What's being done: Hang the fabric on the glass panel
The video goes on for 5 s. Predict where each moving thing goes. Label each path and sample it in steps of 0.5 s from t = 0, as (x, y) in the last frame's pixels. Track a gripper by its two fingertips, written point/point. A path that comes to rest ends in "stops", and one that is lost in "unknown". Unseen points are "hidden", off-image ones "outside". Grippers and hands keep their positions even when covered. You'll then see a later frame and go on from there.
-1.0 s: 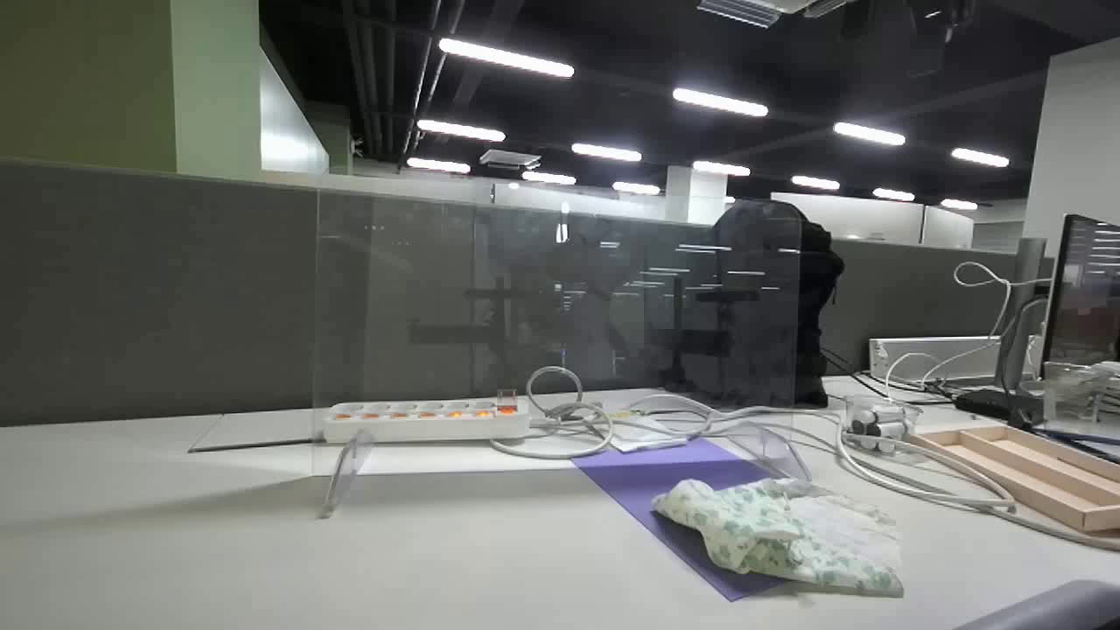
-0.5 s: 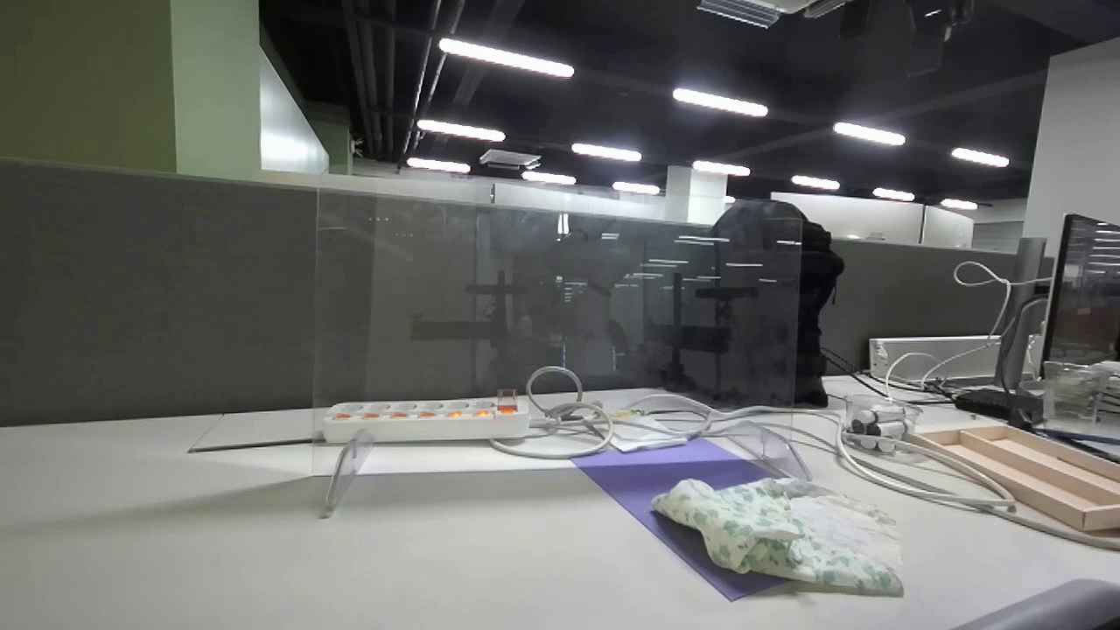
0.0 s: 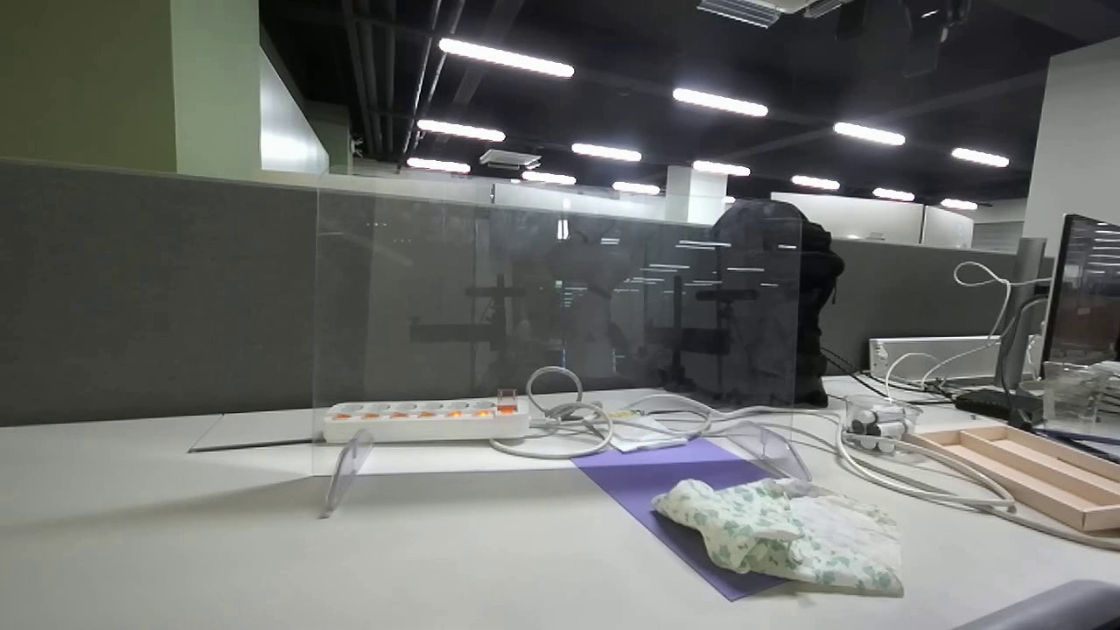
black robot gripper: (847, 37)/(919, 75) (810, 122)/(882, 149) (773, 207)/(845, 222) (774, 280)/(847, 290) (761, 301)/(826, 306) (728, 372)/(787, 364) (730, 461)/(786, 444) (760, 529)/(811, 505) (761, 539)/(803, 515) (766, 541)/(790, 524) (757, 514)/(768, 505)

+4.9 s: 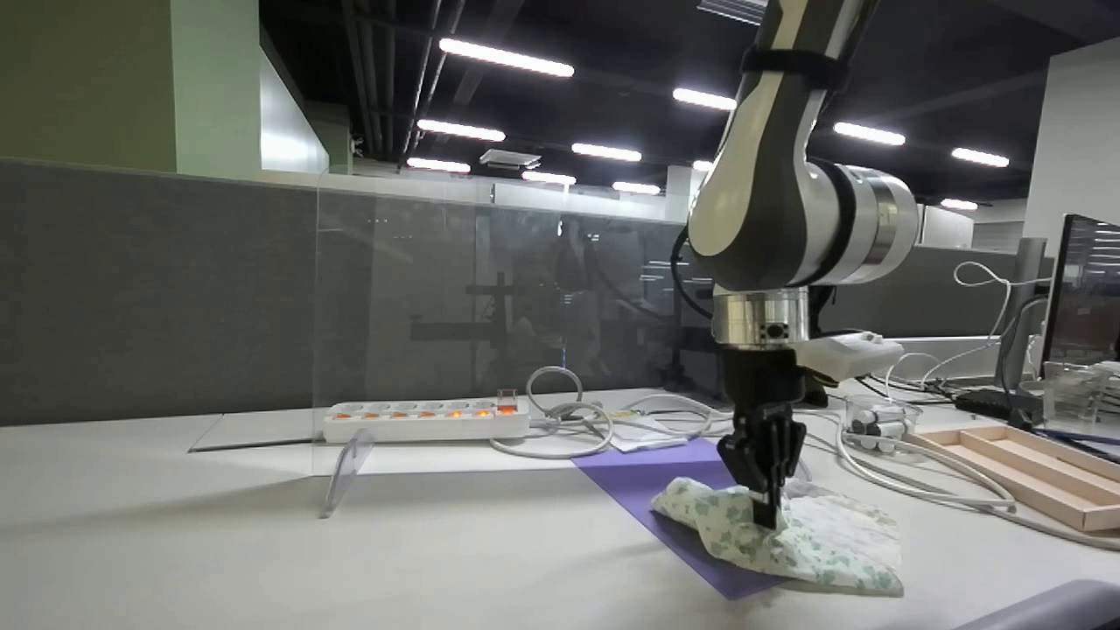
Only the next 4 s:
white fabric with green floral print: (784, 532) (768, 496) (655, 424) (613, 383) (605, 333) (571, 244) (553, 184) (574, 197) (574, 234)
black robot gripper: (765, 527)/(775, 516) (709, 433)/(720, 431) (660, 288)/(669, 289) (639, 218)/(647, 220) (604, 180)/(613, 181) (575, 116)/(586, 117) (567, 65)/(576, 67) (586, 101)/(596, 103) (581, 124)/(618, 130)

